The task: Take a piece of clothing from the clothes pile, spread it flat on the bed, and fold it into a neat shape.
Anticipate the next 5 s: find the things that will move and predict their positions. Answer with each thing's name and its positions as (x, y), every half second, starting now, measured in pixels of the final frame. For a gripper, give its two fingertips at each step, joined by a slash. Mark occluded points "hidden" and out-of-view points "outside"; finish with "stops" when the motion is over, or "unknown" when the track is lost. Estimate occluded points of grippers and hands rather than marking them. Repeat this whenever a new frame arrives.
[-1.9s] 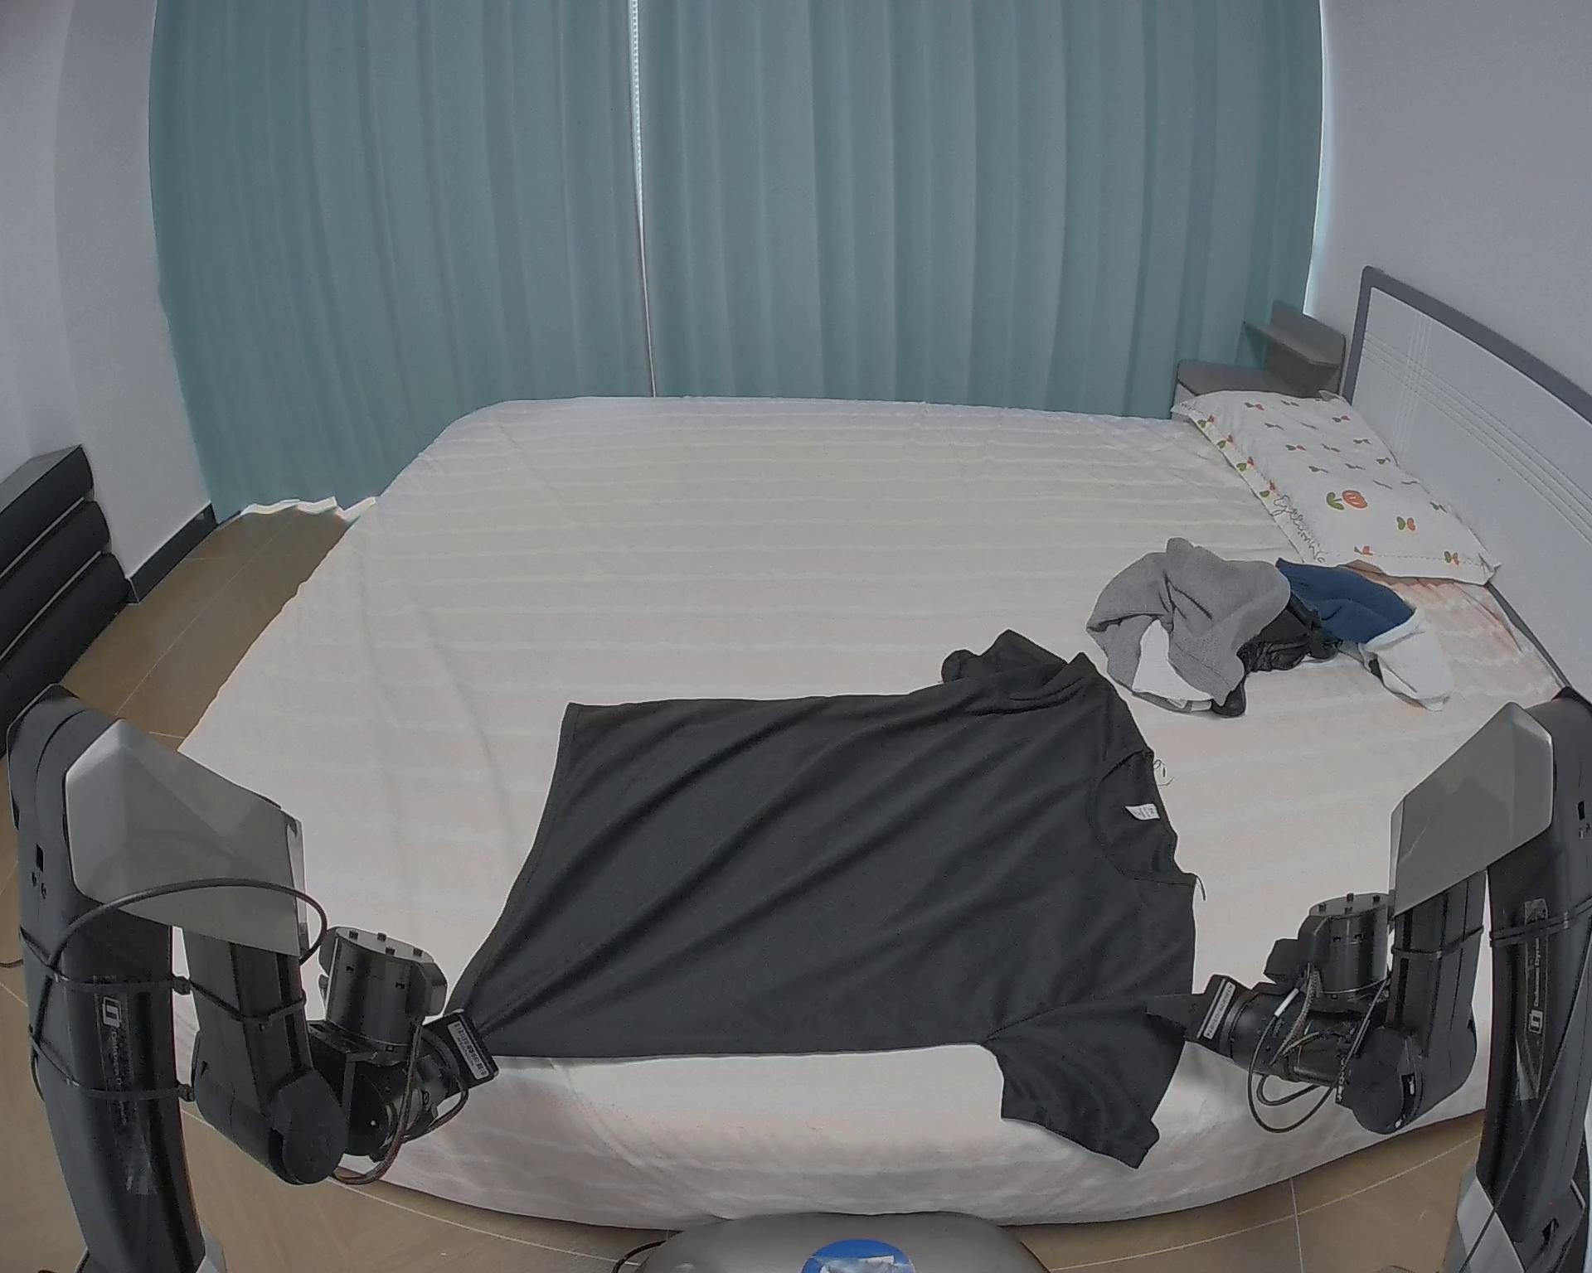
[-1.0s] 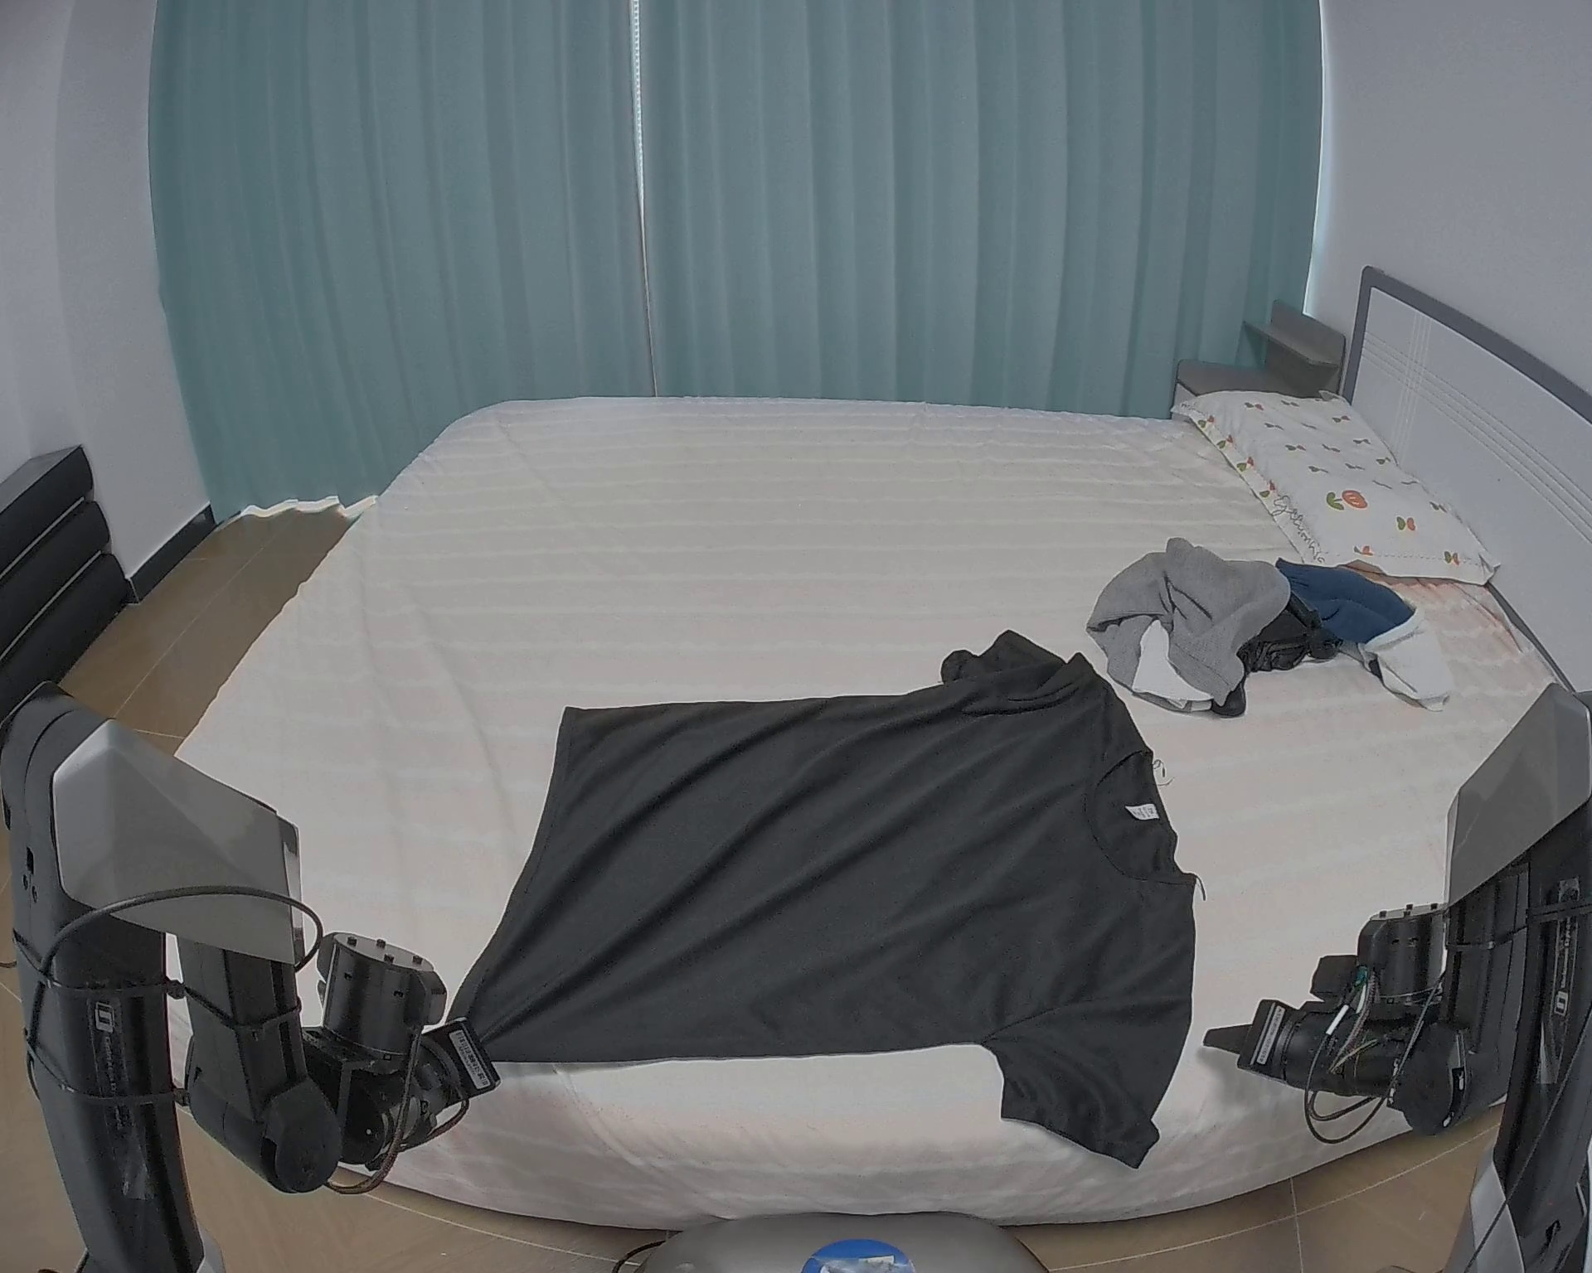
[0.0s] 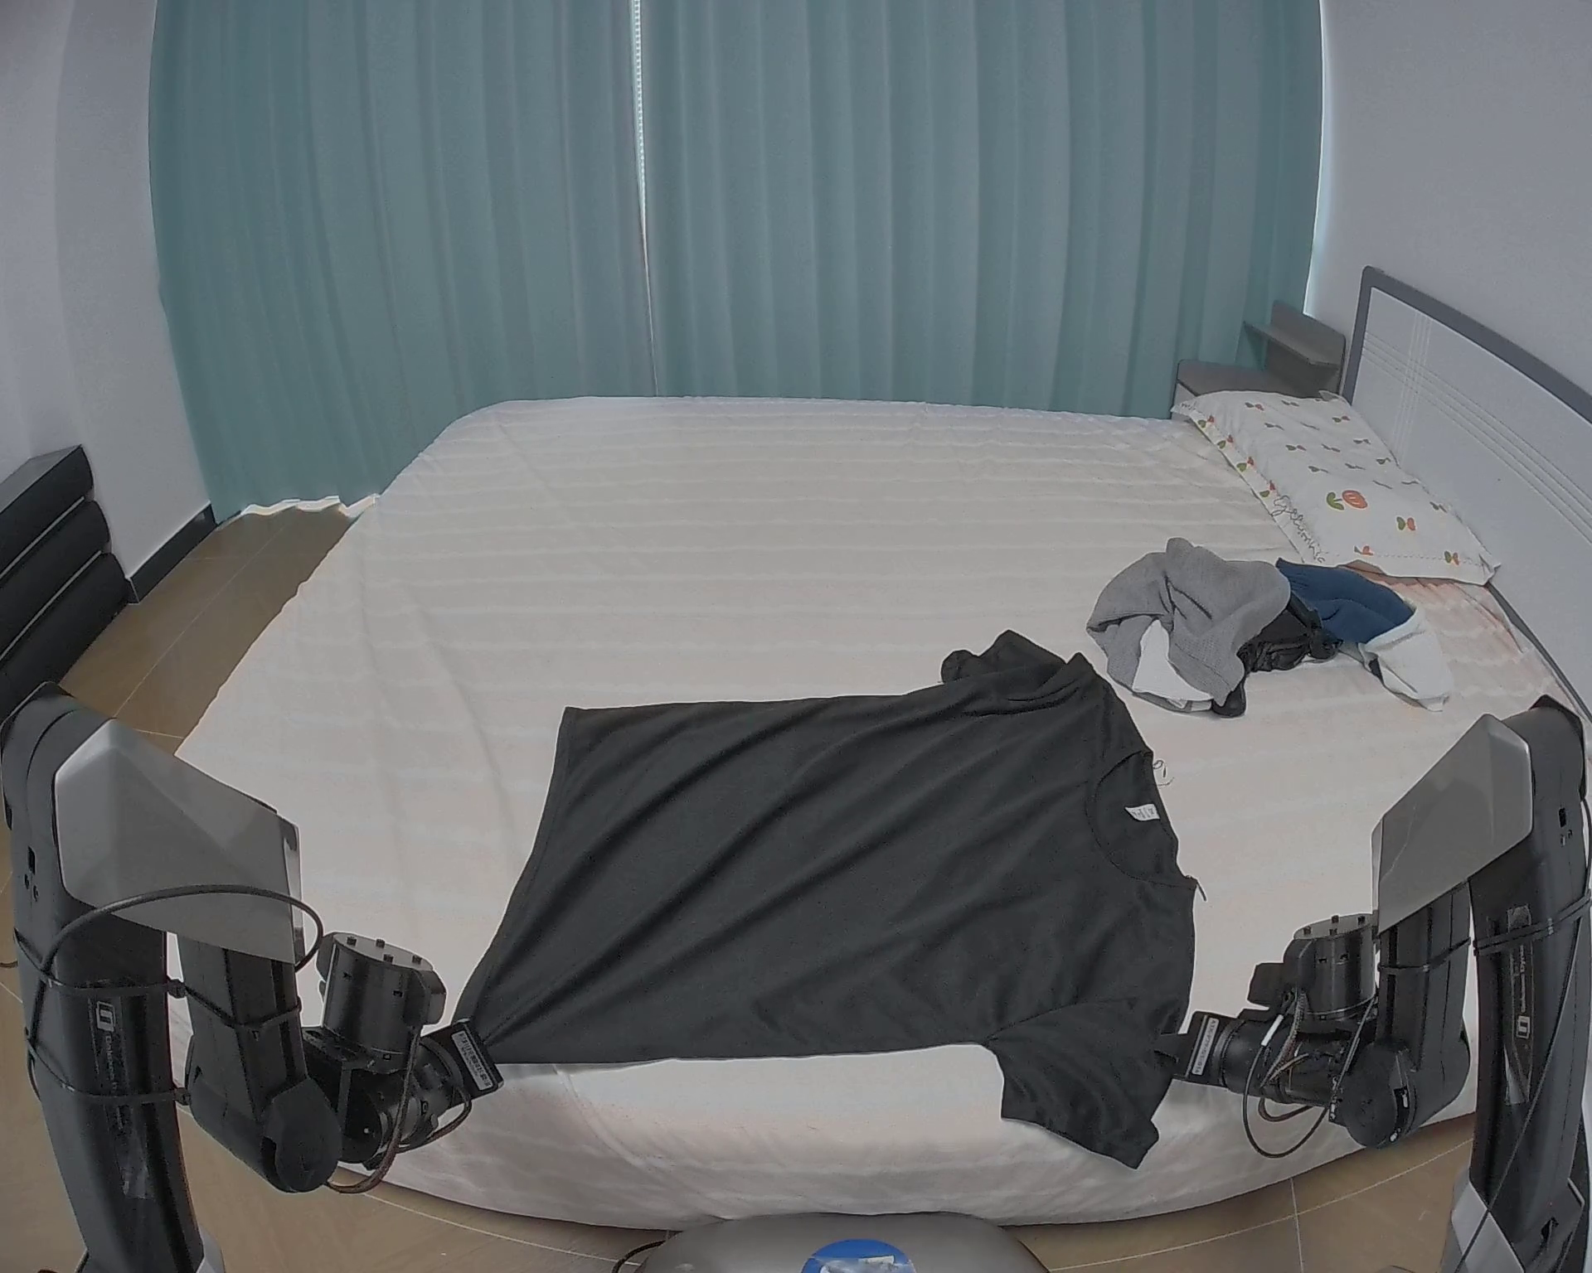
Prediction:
black T-shirt: (878, 885) (884, 898) (888, 920) (888, 942) (886, 960) (886, 935) (884, 906) (882, 896) stops
robot's left gripper: (457, 1058)/(462, 1056) (459, 1066)/(465, 1064) (468, 1111)/(474, 1110) (457, 1136)/(464, 1135) (447, 1168)/(454, 1168) (449, 1088)/(455, 1088) (439, 1010)/(445, 1007) (449, 968)/(455, 966) (471, 928)/(476, 925) (490, 923)/(494, 920) (504, 923)/(509, 920)
robot's right gripper: (1164, 1032)/(1168, 1033) (1227, 1064)/(1231, 1065) (1251, 1083)/(1255, 1083) (1263, 1116)/(1267, 1116) (1273, 1125)/(1277, 1124) (1289, 1047)/(1293, 1046) (1294, 954)/(1298, 954) (1280, 930)/(1284, 930) (1270, 885)/(1273, 885) (1260, 871)/(1264, 872) (1238, 871)/(1242, 872)

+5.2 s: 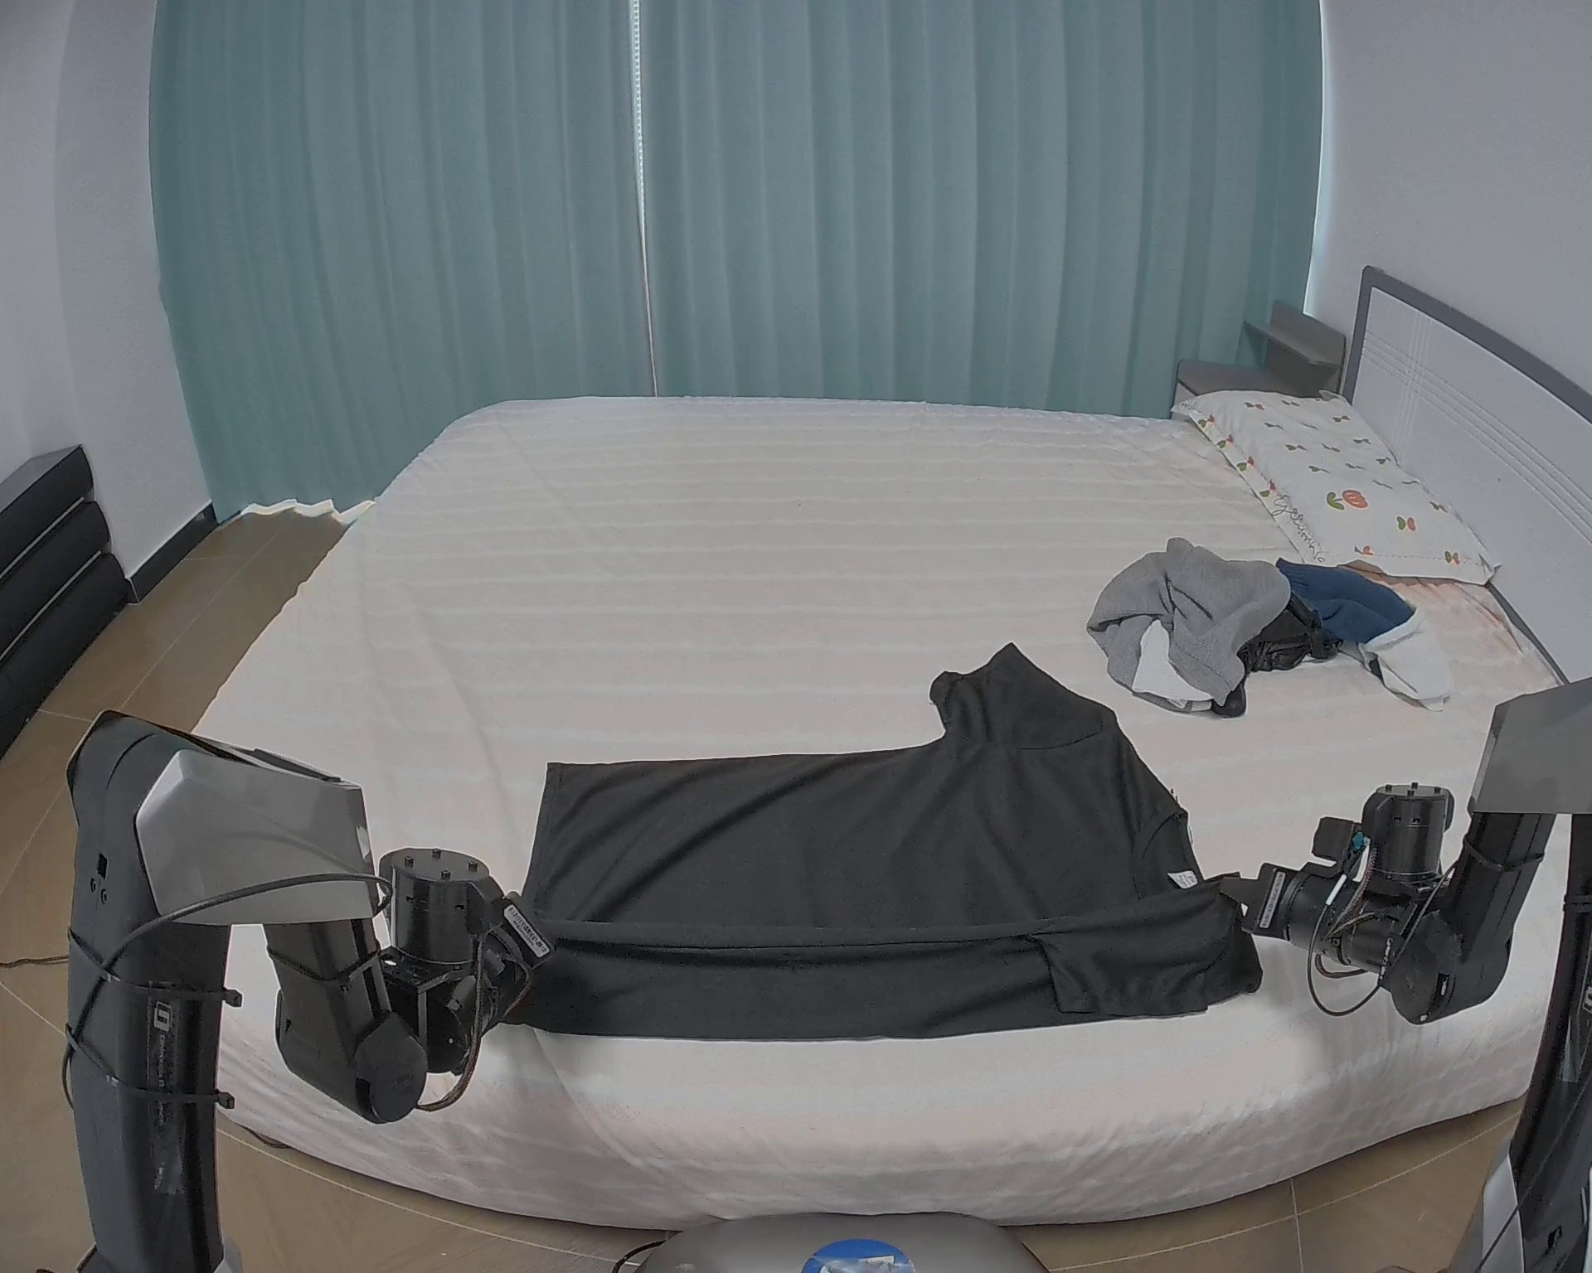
black T-shirt: (881, 885) (881, 885) (881, 885) (881, 885) (855, 888) (833, 898) (833, 937) stops
robot's left gripper: (508, 923)/(512, 920) (471, 940)/(545, 874) (457, 929)/(517, 850) (471, 940)/(527, 856) (471, 951)/(528, 867) (458, 944)/(509, 855) (436, 944)/(501, 867) (450, 987)/(522, 920) (475, 997)/(556, 934) (472, 983)/(553, 922) (447, 935)/(507, 856)
robot's right gripper: (1231, 873)/(1234, 874) (1199, 832)/(1257, 869) (1224, 806)/(1272, 859) (1233, 803)/(1266, 876) (1223, 837)/(1249, 915) (1219, 844)/(1244, 921) (1207, 869)/(1234, 944) (1195, 882)/(1224, 956) (1180, 901)/(1215, 969) stops

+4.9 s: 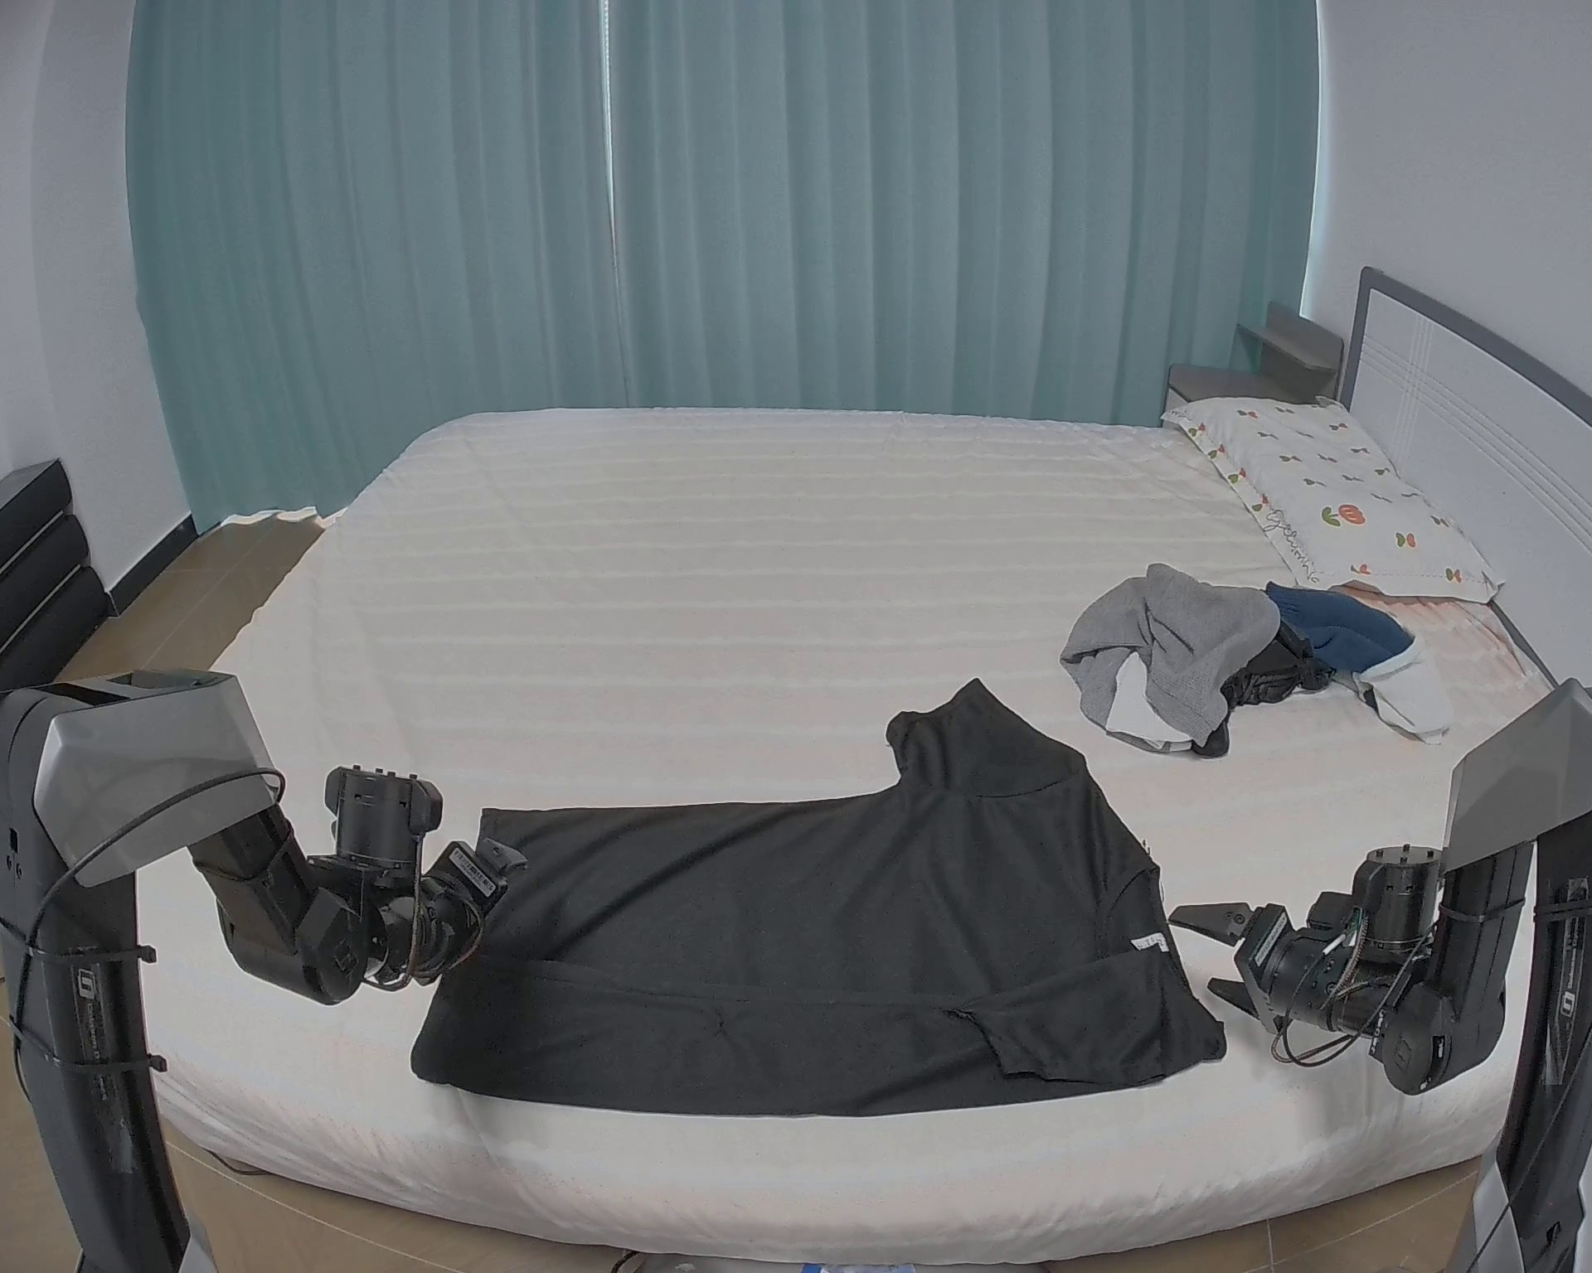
robot's left gripper: (455, 943)/(518, 865) (440, 938)/(509, 873) (455, 956)/(531, 908) (450, 973)/(526, 925) (453, 975)/(521, 935) (458, 963)/(463, 960) (444, 951)/(448, 948) (439, 964)/(443, 961) (439, 967)/(443, 964) (433, 964)/(437, 961) (409, 951)/(414, 948)
robot's right gripper: (1178, 906)/(1214, 973) (1178, 906)/(1214, 972) (1177, 906)/(1214, 973) (1178, 907)/(1214, 973) (1178, 907)/(1214, 974) (1183, 898)/(1225, 960) (1132, 890)/(1192, 929) (1111, 914)/(1175, 941) (1132, 953)/(1145, 957) (1157, 923)/(1161, 924) (1201, 916)/(1204, 918)

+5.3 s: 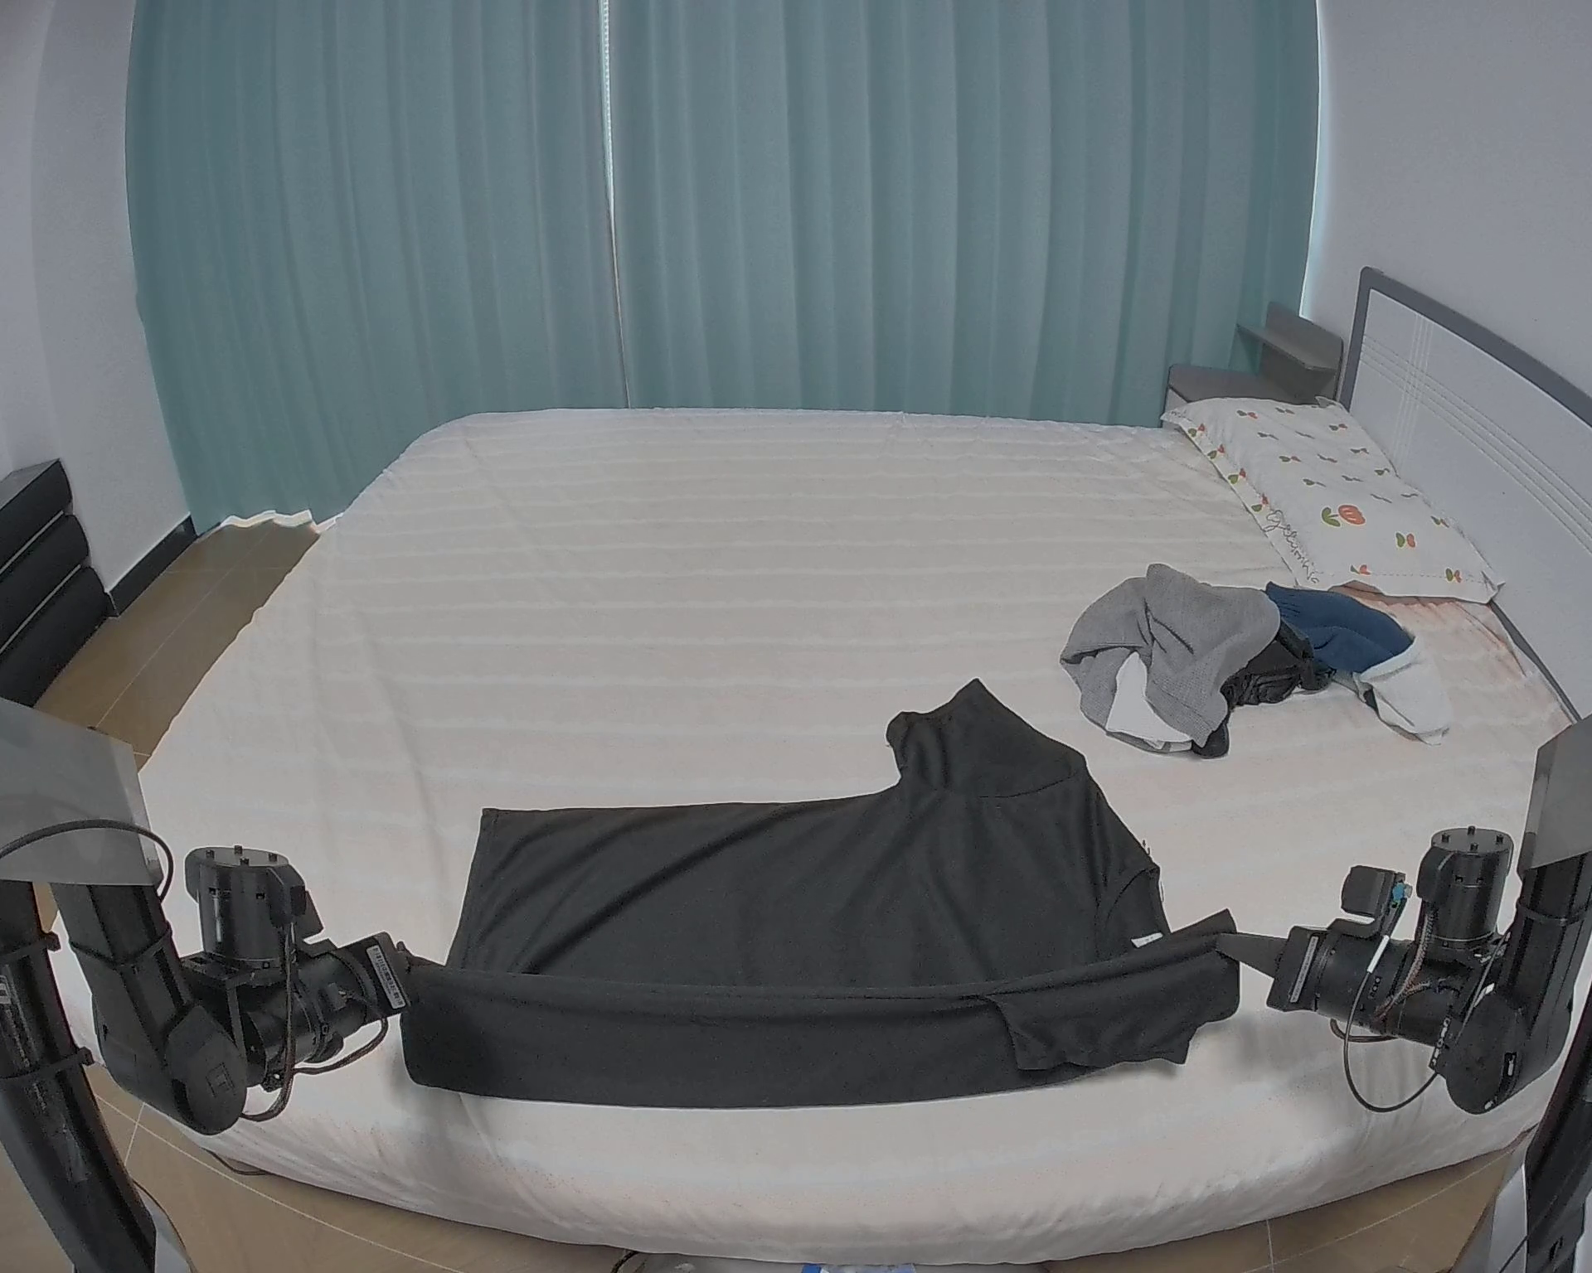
robot's left gripper: (394, 964)/(399, 962) (389, 968)/(395, 967) (421, 954)/(426, 952) (440, 960)/(445, 958) (452, 956)/(458, 952) (418, 977)/(494, 924) (431, 968)/(497, 908) (433, 973)/(494, 908) (432, 959)/(492, 893) (422, 901)/(482, 831) (449, 789)/(516, 726)
robot's right gripper: (1228, 928)/(1231, 928) (1238, 940)/(1242, 940) (1199, 901)/(1202, 902) (1166, 898)/(1170, 898) (1152, 906)/(1157, 907) (1134, 864)/(1186, 912) (1115, 892)/(1163, 952) (1112, 900)/(1156, 963) (1117, 893)/(1159, 958) (1139, 860)/(1174, 930) (1129, 869)/(1166, 939)

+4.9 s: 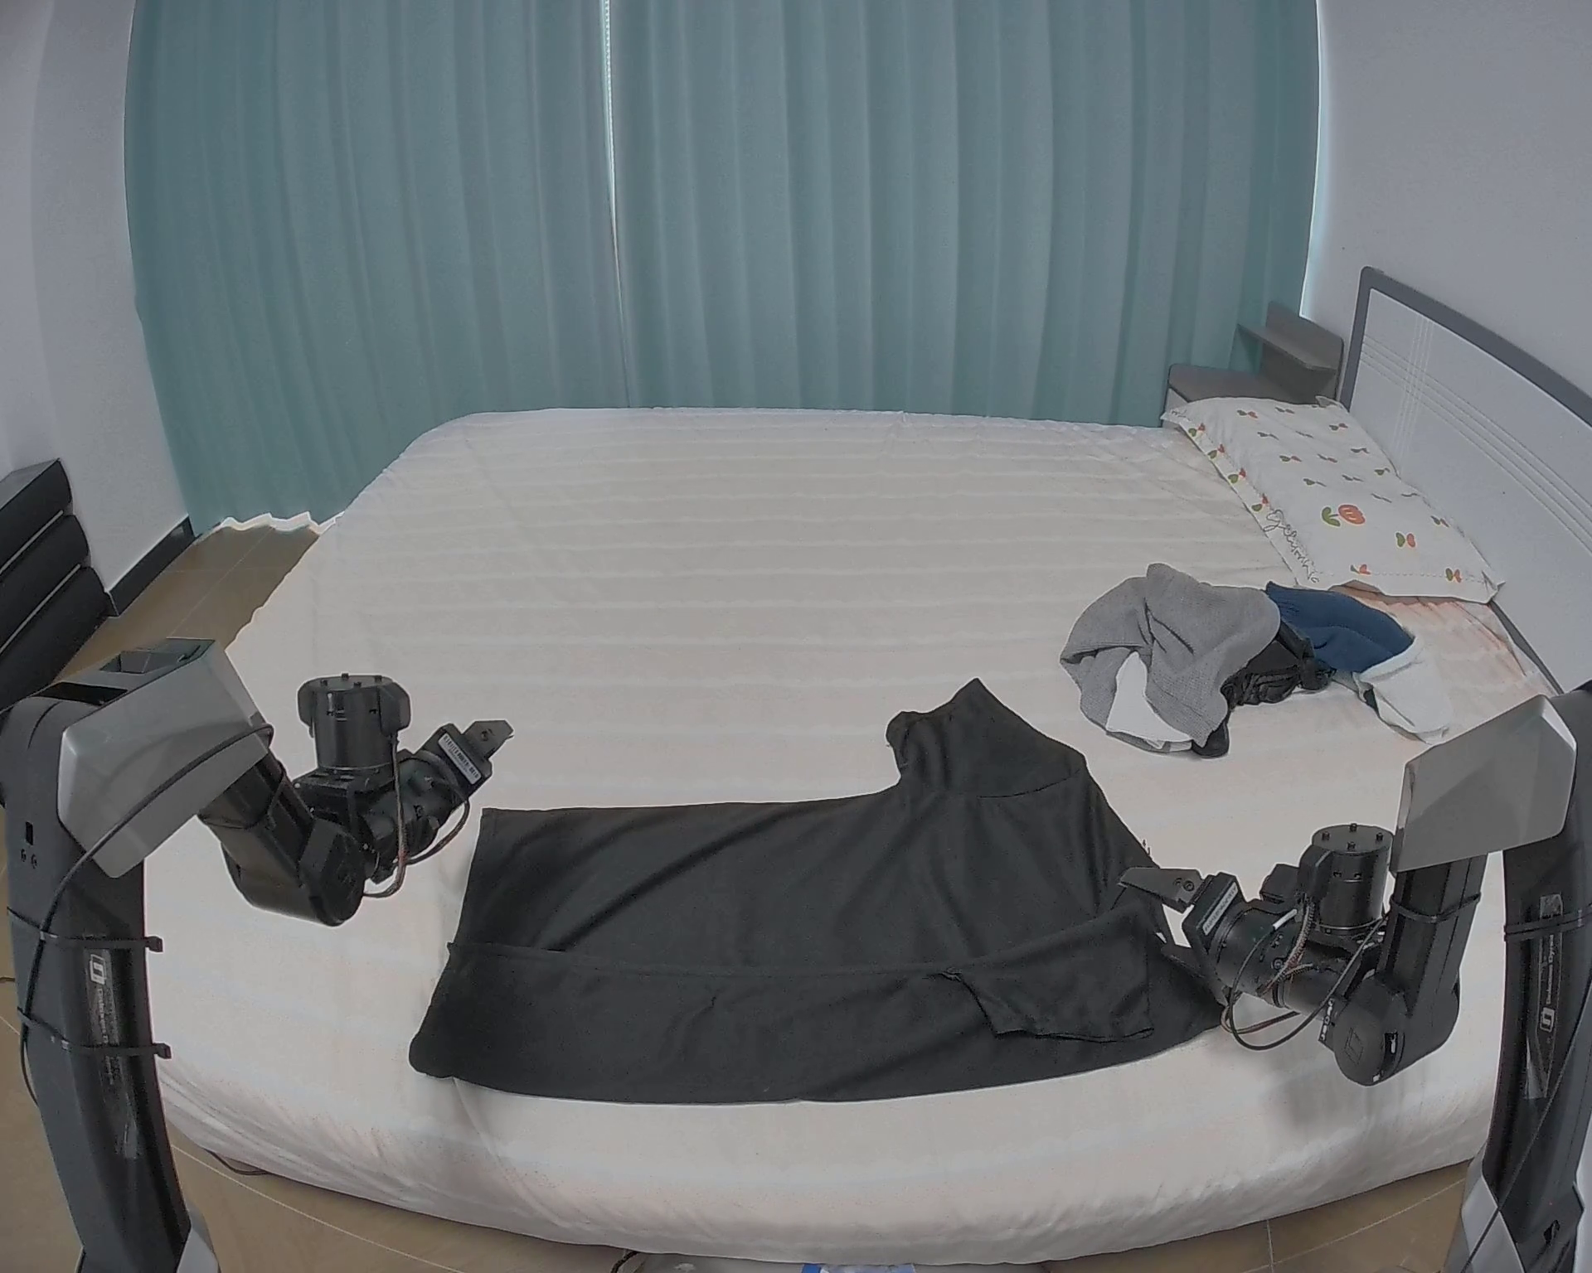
robot's left gripper: (439, 799)/(506, 734) (463, 815)/(528, 757) (467, 835)/(531, 779) (498, 812)/(505, 807) (482, 812)/(485, 808) (463, 788)/(466, 784) stops
robot's right gripper: (1131, 867)/(1168, 937) (1123, 876)/(1162, 944) (1122, 877)/(1161, 944) (1122, 876)/(1161, 944) (1122, 868)/(1162, 935) (1126, 778)/(1180, 829) (1079, 713)/(1141, 757) (1051, 715)/(1119, 755) (1032, 712)/(1100, 751) (1069, 742)/(1073, 744) (1102, 721)/(1105, 723)

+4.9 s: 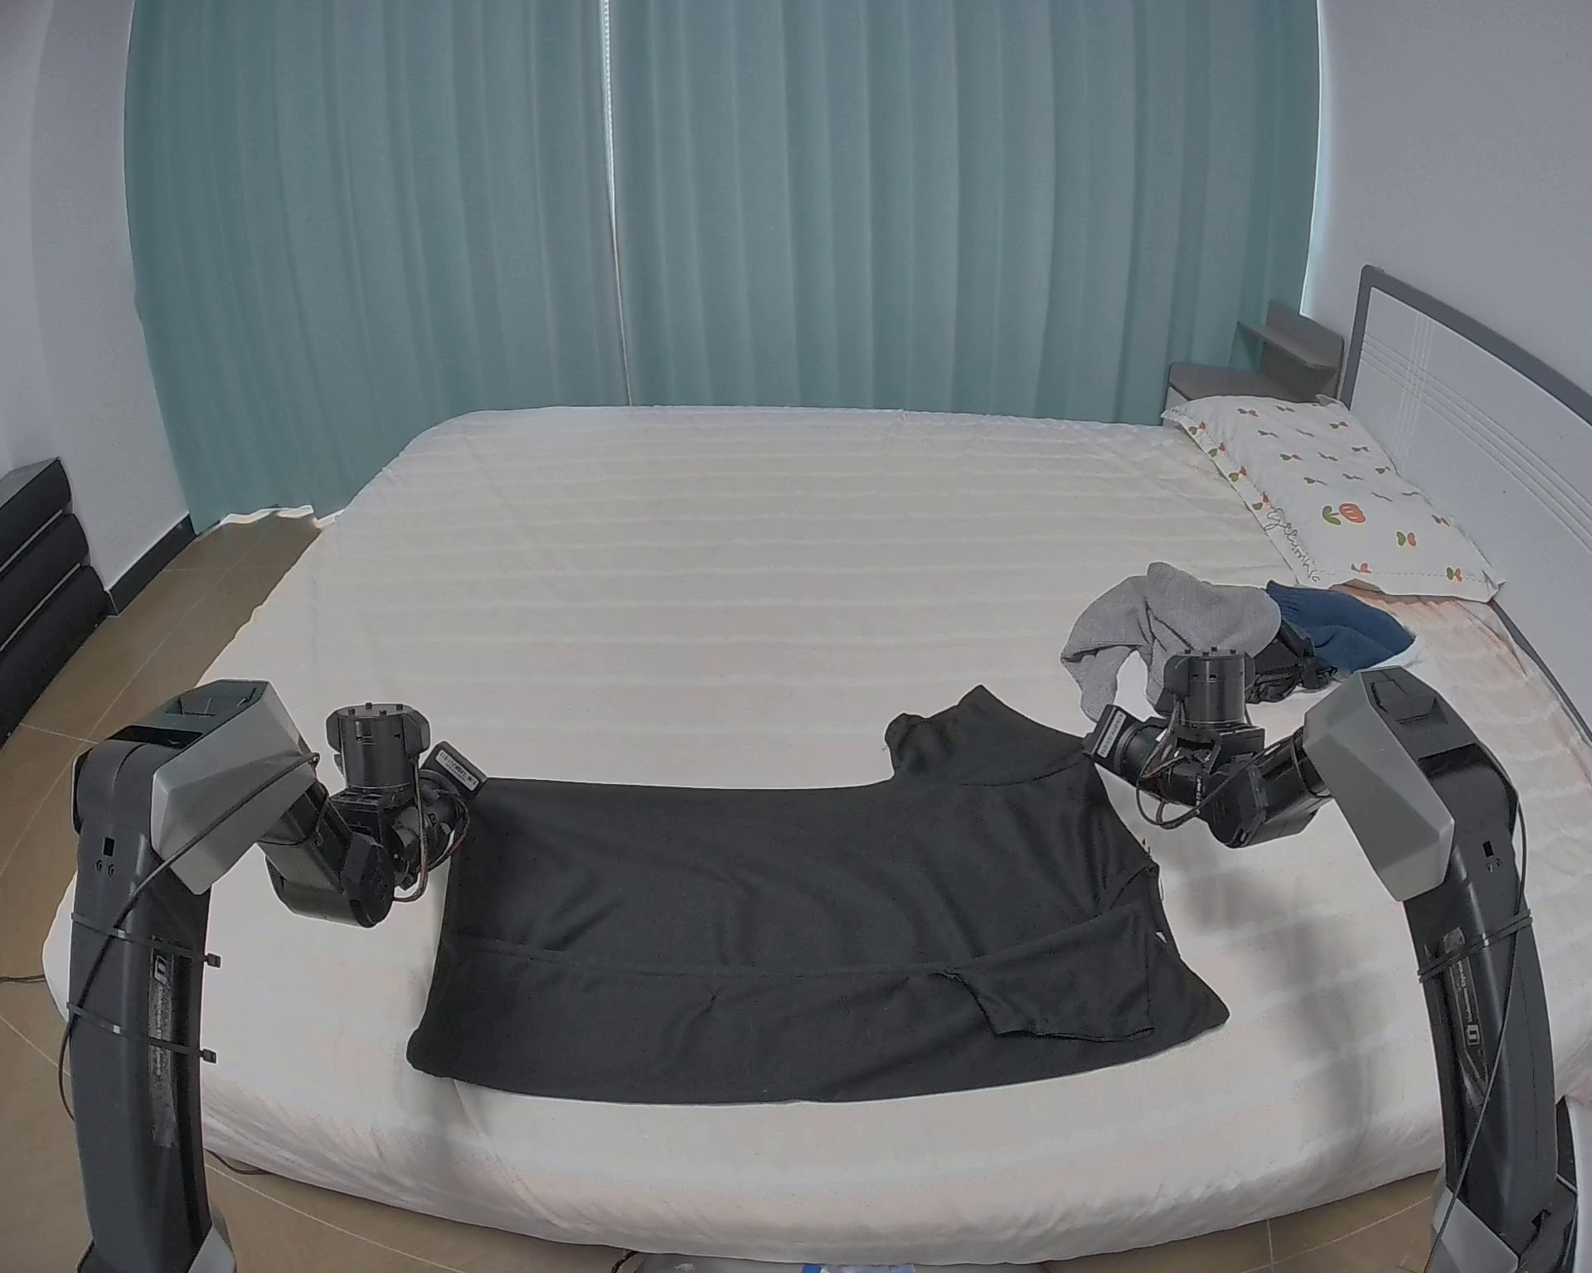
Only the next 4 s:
black T-shirt: (823, 920) (818, 911) (816, 912) (814, 928) (818, 954) (821, 968) stops
robot's left gripper: (457, 786)/(460, 782) (438, 771)/(440, 767) (435, 772)/(438, 768) (426, 785)/(429, 782) (420, 851)/(425, 850) (421, 907)/(426, 907) (420, 922)/(425, 922) (376, 924)/(470, 923) (397, 880)/(478, 842)
robot's right gripper: (1094, 730)/(1098, 733) (1114, 693)/(1117, 696) (1115, 702)/(1119, 704) (1129, 744)/(1132, 746) (1155, 823)/(1159, 824) (1157, 877)/(1161, 877) (1165, 893)/(1169, 894) (1136, 874)/(1204, 892) (1139, 820)/(1196, 862)

